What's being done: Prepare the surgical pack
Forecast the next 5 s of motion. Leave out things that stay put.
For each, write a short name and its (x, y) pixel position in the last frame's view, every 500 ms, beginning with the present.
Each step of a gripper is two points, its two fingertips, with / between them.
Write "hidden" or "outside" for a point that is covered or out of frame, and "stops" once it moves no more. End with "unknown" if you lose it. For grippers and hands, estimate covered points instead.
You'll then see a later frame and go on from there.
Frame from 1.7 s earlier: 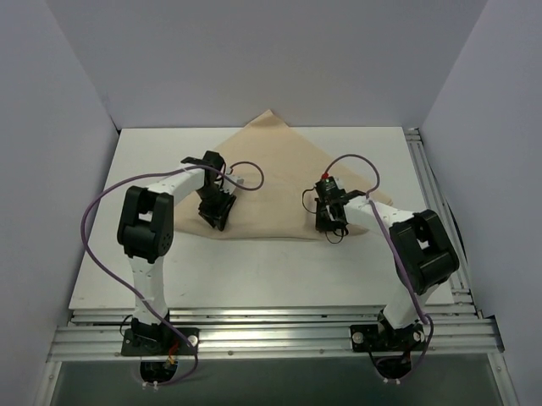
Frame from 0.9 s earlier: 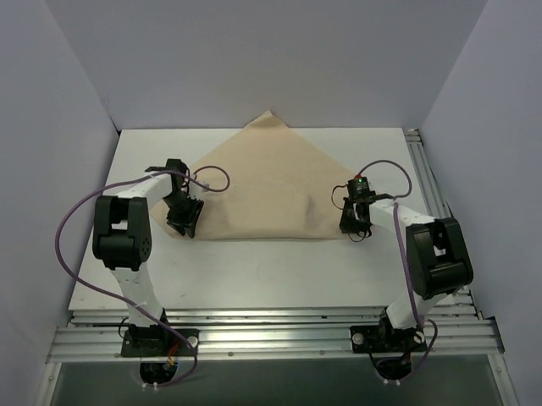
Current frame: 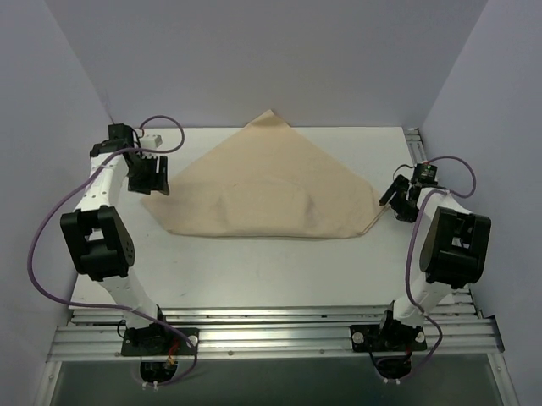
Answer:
beige surgical wrap: (268, 189) (266, 189) (265, 189) (265, 189) (264, 189) (265, 188) (266, 188) (257, 187) (245, 184) (236, 185) (235, 185)
robot's left gripper: (152, 193)/(170, 193) (203, 190)/(218, 194) (205, 194)/(220, 197) (205, 196)/(220, 199) (205, 195)/(219, 199) (204, 195)/(219, 199) (203, 195)/(218, 199) (203, 196)/(218, 199) (203, 202)/(216, 205) (203, 206)/(213, 209) (203, 207)/(213, 209)
robot's right gripper: (381, 205)/(396, 216) (372, 202)/(374, 204) (369, 194)/(371, 195) (367, 197)/(368, 198) (362, 206)/(367, 210) (357, 202)/(365, 212) (357, 209)/(363, 217) (356, 203)/(358, 204) (283, 172)/(285, 172) (243, 182)/(245, 183) (227, 197)/(231, 198)

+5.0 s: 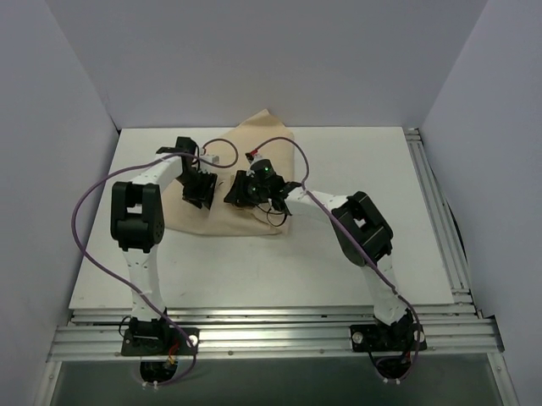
robot's left gripper: (203, 207)/(213, 209) (189, 189)/(205, 190) (205, 178)/(224, 181) (200, 177)/(221, 179) (211, 192)/(220, 194) (214, 197)/(214, 197) (180, 179)/(200, 182) (118, 199)/(143, 195) (136, 200)/(152, 197) (152, 196)/(152, 196) (176, 167)/(176, 167)
robot's right gripper: (224, 201)/(230, 201) (215, 211)/(225, 209) (222, 194)/(236, 190) (222, 204)/(232, 201) (248, 212)/(252, 211) (254, 230)/(256, 230) (256, 197)/(264, 197) (280, 191)/(290, 192) (287, 193)/(297, 195) (296, 196)/(306, 198) (285, 203)/(295, 205)

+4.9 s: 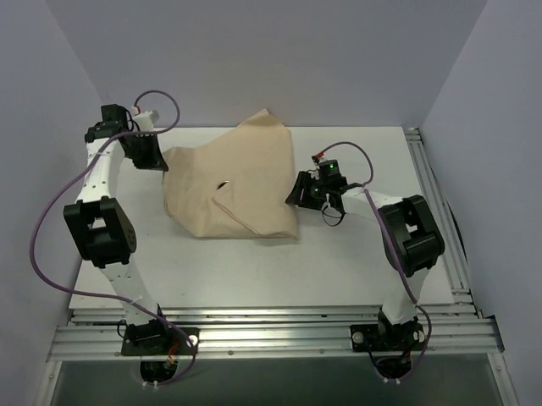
beige surgical wrap: (239, 181) (247, 183) (252, 184) stops
robot's left gripper: (168, 169)/(168, 169) (247, 174)/(247, 174) (269, 202)/(269, 202) (273, 201)/(278, 202) (279, 187)/(286, 190) (213, 177)/(223, 178) (201, 207)/(211, 208) stops
robot's right gripper: (286, 202)/(298, 205) (277, 204)/(283, 206) (277, 204)/(283, 206) (278, 201)/(289, 204) (287, 180)/(298, 184) (277, 196)/(287, 199) (277, 197)/(285, 200) (276, 198)/(284, 200) (271, 198)/(280, 199) (278, 199)/(282, 200) (274, 175)/(276, 176)

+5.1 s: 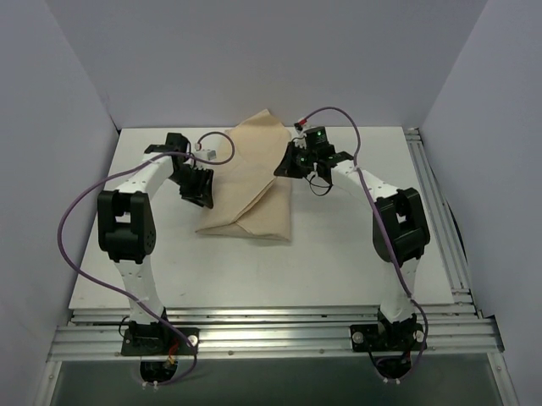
beige surgical wrap: (252, 182) (252, 182) (254, 181) (254, 181) (255, 183) (253, 205) (252, 211) stops
robot's left gripper: (204, 205)/(213, 206) (208, 206)/(217, 207) (209, 176)/(218, 178) (220, 172)/(229, 175) (225, 181)/(234, 183) (221, 206)/(229, 208) (220, 182)/(228, 184) (224, 198)/(231, 199) (224, 197)/(232, 198) (213, 154)/(227, 155) (216, 167)/(228, 167)
robot's right gripper: (275, 173)/(277, 174) (282, 188)/(284, 188) (290, 176)/(304, 177) (283, 180)/(299, 183) (284, 192)/(289, 193) (282, 218)/(293, 220) (294, 171)/(302, 171) (250, 199)/(252, 199) (261, 199)/(263, 199) (291, 154)/(301, 156) (283, 160)/(290, 163)

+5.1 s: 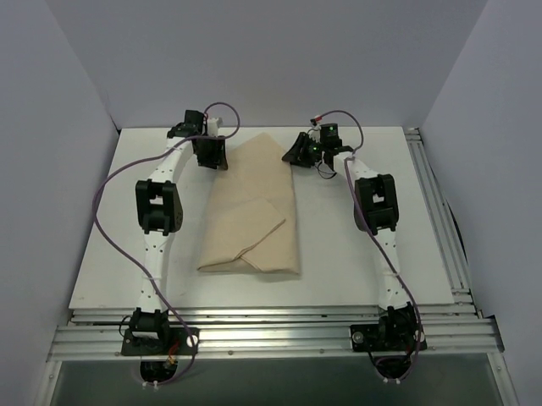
beige surgical wrap: (252, 211) (251, 210) (251, 206) (249, 217) (246, 234) (246, 234) (245, 234) (245, 234) (244, 237) stops
robot's left gripper: (217, 168)/(228, 168) (222, 165)/(222, 165) (222, 157)/(222, 157) (215, 182)/(215, 183) (208, 214)/(209, 216) (207, 189)/(215, 201) (240, 199)/(244, 203) (241, 197)/(241, 197) (238, 217)/(238, 217) stops
robot's right gripper: (283, 160)/(289, 163) (285, 161)/(286, 162) (288, 151)/(290, 152) (285, 176)/(287, 176) (286, 223)/(288, 222) (286, 221)/(288, 220) (285, 220)/(286, 219) (281, 209)/(304, 199) (275, 203)/(292, 178) (261, 203)/(271, 184) (255, 209)/(258, 189)

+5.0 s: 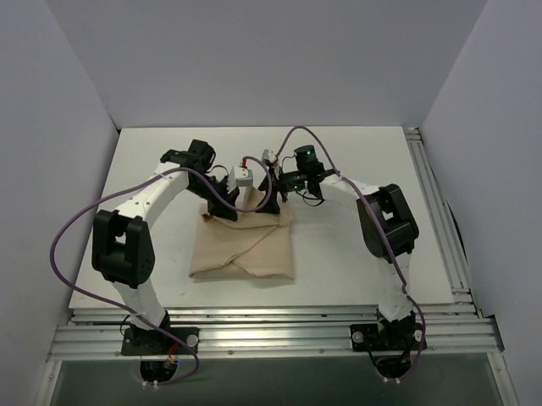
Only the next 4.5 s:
beige surgical wrap: (244, 239) (244, 239) (243, 240) (241, 243) (241, 245) (240, 247) (239, 250) (239, 250) (241, 245) (246, 233)
robot's left gripper: (238, 220)/(238, 220) (237, 221)/(237, 221) (236, 221)/(236, 221) (234, 221)/(234, 221) (231, 218)/(231, 220) (220, 220)/(222, 229) (203, 213)/(213, 220) (207, 225)/(211, 227) (209, 228)/(210, 229) (211, 223)/(211, 224)
robot's right gripper: (255, 210)/(258, 190) (250, 212)/(252, 192) (253, 220)/(248, 200) (251, 216)/(250, 210) (249, 203)/(249, 201) (246, 251)/(246, 248) (246, 274)/(254, 251) (264, 235)/(293, 213) (278, 237)/(301, 237) (280, 215)/(283, 216)

